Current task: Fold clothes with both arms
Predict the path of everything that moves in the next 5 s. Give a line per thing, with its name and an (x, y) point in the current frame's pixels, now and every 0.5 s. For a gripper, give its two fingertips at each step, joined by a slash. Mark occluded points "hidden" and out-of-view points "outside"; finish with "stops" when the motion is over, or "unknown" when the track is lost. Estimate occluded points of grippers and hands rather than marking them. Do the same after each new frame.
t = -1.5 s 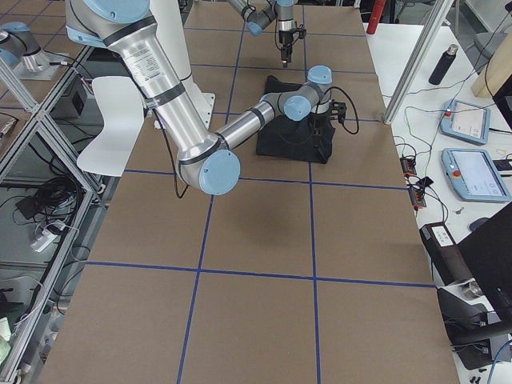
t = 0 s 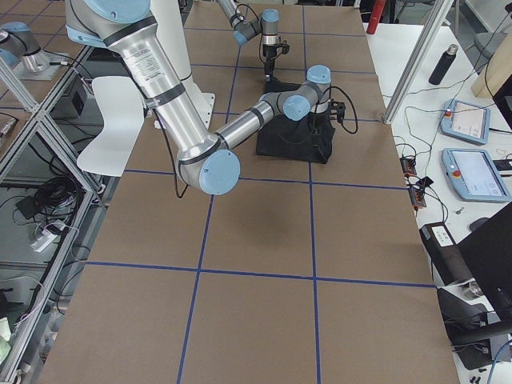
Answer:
black garment: (295, 121) (295, 121) (297, 117) (300, 110) (312, 105) (318, 102) (321, 101) stops
robot's left gripper: (270, 79)/(267, 82) (269, 82)/(269, 82) (272, 79)/(272, 79) (293, 70)/(293, 70) (322, 69)/(322, 69) (345, 67)/(345, 67) (347, 56)/(345, 62) (338, 51)/(333, 59) stops
robot's right gripper: (316, 132)/(315, 147) (316, 131)/(315, 147) (315, 131)/(314, 146) (315, 131)/(314, 146) (314, 129)/(313, 144) (313, 128)/(313, 143) (311, 125)/(311, 140) (321, 113)/(320, 127) (323, 112)/(321, 125) (321, 117)/(320, 126) (321, 119)/(320, 123)

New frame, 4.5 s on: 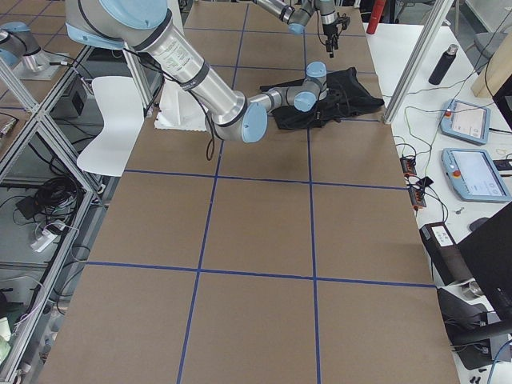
black garment: (323, 99) (323, 100) (323, 101) (320, 104) (315, 108) (310, 112) stops
robot's right gripper: (321, 117)/(319, 126) (321, 120)/(320, 123) (319, 120)/(319, 121) (309, 126)/(309, 127) (296, 129)/(296, 130) (293, 130)/(293, 133) (295, 117)/(294, 128) (281, 108)/(281, 120) (261, 109)/(267, 118) (259, 118)/(267, 124) (259, 122)/(263, 125)

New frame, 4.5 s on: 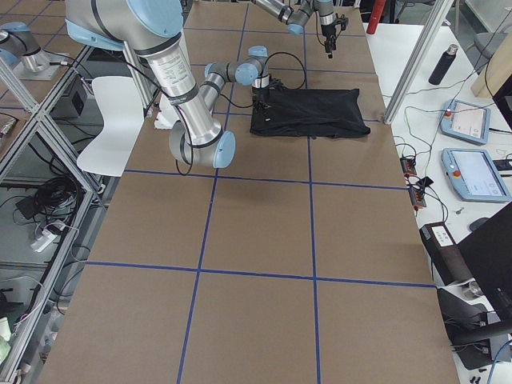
robot's left gripper: (333, 52)/(330, 59) (333, 51)/(330, 59) (333, 51)/(330, 59) (333, 52)/(330, 59) (333, 52)/(330, 59) (333, 52)/(330, 59) (333, 52)/(330, 59) (333, 52)/(330, 59) (331, 53)/(329, 60) (304, 61)/(303, 66) (272, 79)/(273, 82)
robot's right gripper: (259, 118)/(267, 124) (259, 123)/(262, 125) (258, 124)/(261, 126) (260, 125)/(262, 127) (262, 126)/(262, 126) (261, 127)/(261, 127) (254, 136)/(254, 136) (252, 138)/(253, 139) (261, 128)/(266, 136) (270, 119)/(272, 132) (275, 122)/(275, 137)

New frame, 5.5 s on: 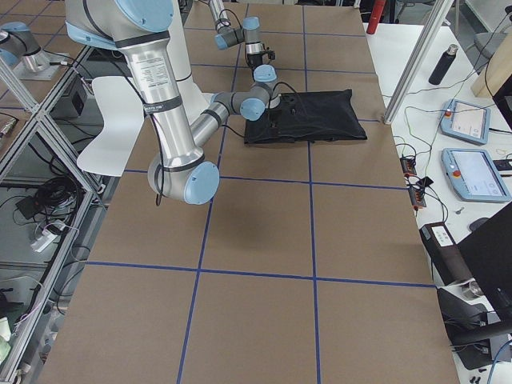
robot's left gripper: (256, 89)/(259, 92) (249, 94)/(251, 97) (248, 97)/(250, 100) (248, 98)/(249, 100) (248, 98)/(249, 100) (249, 98)/(249, 98) (246, 92)/(246, 92) stops
robot's right gripper: (277, 124)/(277, 139) (277, 124)/(277, 139) (277, 124)/(277, 139) (277, 124)/(277, 139) (277, 123)/(277, 138) (276, 124)/(276, 139) (267, 122)/(265, 137) (263, 127)/(261, 141) (266, 130)/(263, 142) (268, 129)/(265, 140) (268, 130)/(265, 137)

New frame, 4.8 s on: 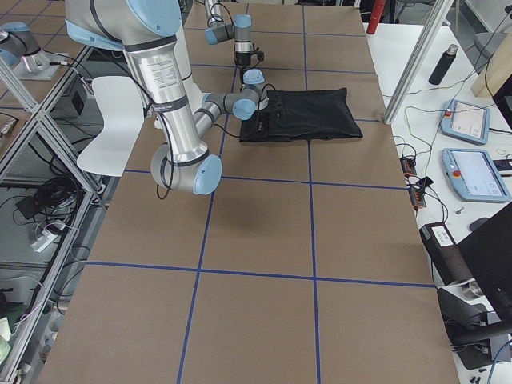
black garment: (298, 116) (299, 116) (295, 115) (285, 115) (280, 115) (283, 116) (286, 117) (292, 118) (298, 119) (301, 122) (304, 124)
robot's left gripper: (243, 92)/(243, 92) (243, 92)/(243, 92) (243, 92)/(243, 92) (239, 86)/(239, 86) (231, 71)/(231, 71) (247, 74)/(247, 74) (275, 77)/(275, 77) (304, 78)/(304, 78) (319, 81)/(319, 81) (325, 88)/(325, 88) (330, 91)/(330, 92)
robot's right gripper: (268, 129)/(265, 139) (267, 133)/(266, 133) (265, 128)/(264, 128) (250, 116)/(250, 117) (232, 110)/(232, 110) (245, 114)/(245, 114) (270, 115)/(270, 115) (286, 118)/(285, 118) (300, 123)/(300, 123) (308, 130)/(308, 130) (310, 132)/(310, 132)

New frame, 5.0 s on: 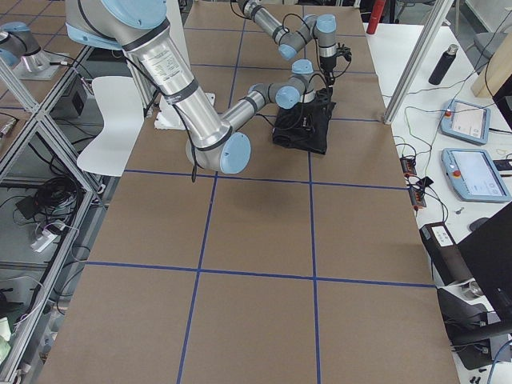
black garment: (304, 124) (304, 123) (305, 123) (305, 123) (306, 123) (306, 124) (310, 125) (317, 128) stops
robot's left gripper: (329, 91)/(329, 92) (336, 80)/(339, 86) (332, 68)/(332, 75) (328, 67)/(328, 74) stops
robot's right gripper: (310, 132)/(309, 132) (317, 124)/(315, 131) (313, 104)/(310, 118) (287, 104)/(288, 115) (283, 108)/(285, 116) (291, 118)/(291, 119) (307, 119)/(307, 119) (314, 119)/(314, 122) (315, 117)/(316, 125) (330, 120)/(330, 124) (351, 120)/(351, 120)

